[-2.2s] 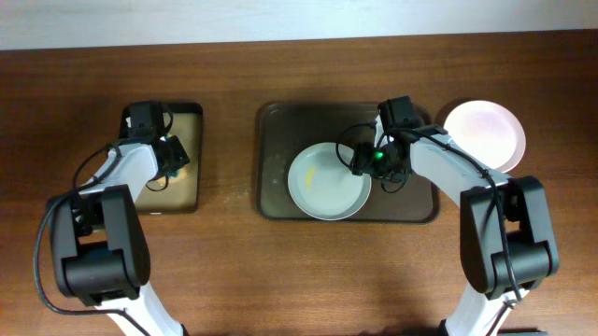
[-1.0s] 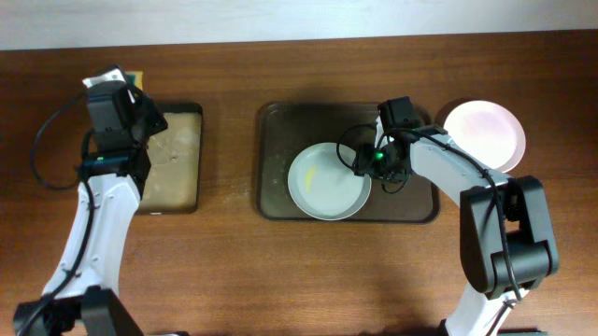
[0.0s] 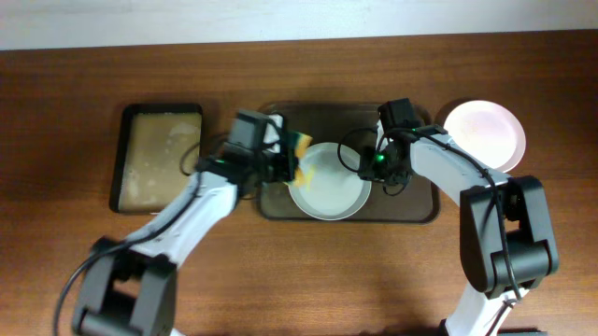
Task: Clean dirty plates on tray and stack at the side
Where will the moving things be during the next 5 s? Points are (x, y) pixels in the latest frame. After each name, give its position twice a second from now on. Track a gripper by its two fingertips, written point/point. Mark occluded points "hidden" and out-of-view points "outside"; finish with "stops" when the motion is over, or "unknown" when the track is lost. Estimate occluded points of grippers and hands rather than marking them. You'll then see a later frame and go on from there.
green and yellow sponge: (298, 159) (320, 165) (341, 177) (338, 177) hidden hidden hidden hidden hidden (166, 158) (163, 157)
pale blue-white plate: (329, 181) (330, 180) (330, 179) (330, 179) (329, 179) (327, 178) (326, 177) (326, 177) (326, 177) (326, 177) (346, 169)
robot's left gripper: (295, 159)/(295, 159) (324, 163)/(324, 163) (329, 174)/(351, 169) (326, 177)/(338, 175) (327, 176)/(337, 175) (297, 170)/(297, 170) (324, 146)/(324, 146) (284, 150)/(284, 150) (194, 118)/(194, 118) (161, 149)/(177, 140) (134, 134)/(174, 112)
robot's right gripper: (360, 174)/(374, 177) (368, 185)/(368, 185) (368, 185)/(368, 185) (368, 185)/(368, 185) (367, 184)/(368, 185) (367, 184)/(367, 184) (365, 184)/(366, 184) (365, 183)/(365, 183) (365, 183)/(366, 183) (365, 183)/(366, 183) (386, 171)/(386, 171)

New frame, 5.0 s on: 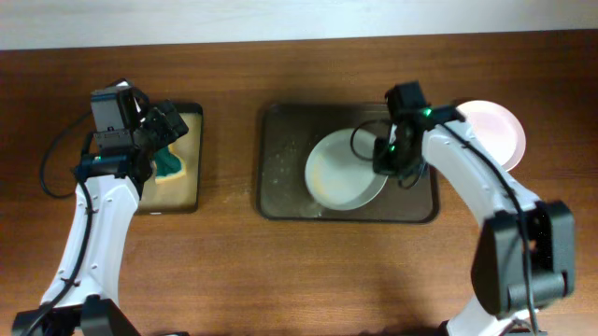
pale blue-white plate: (346, 169) (372, 119) (394, 89) (418, 100) (455, 121) (484, 137) stops
robot's right gripper: (386, 171)/(386, 171) (408, 96)/(409, 96) (418, 68)/(419, 67) (469, 94)/(469, 94) (541, 143)/(542, 143) (509, 140)/(544, 165) (472, 189)/(516, 216) (460, 214)/(505, 240) (413, 227)/(462, 213) (402, 212)/(448, 197) (408, 206)/(454, 198)

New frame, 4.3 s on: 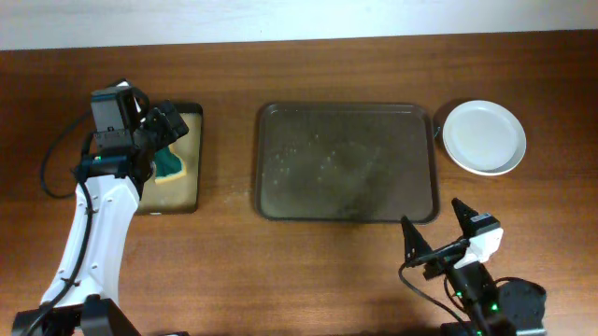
robot's left gripper: (134, 134)/(175, 112) (134, 134)/(175, 112) (134, 134)/(175, 112) (134, 134)/(175, 112) (132, 135)/(173, 112) (143, 168)/(187, 152) (158, 202)/(204, 198) (153, 214)/(202, 211) (148, 213)/(199, 211) stops
robot's right gripper: (404, 216)/(451, 200) (407, 205)/(454, 194) (416, 205)/(465, 200) stops

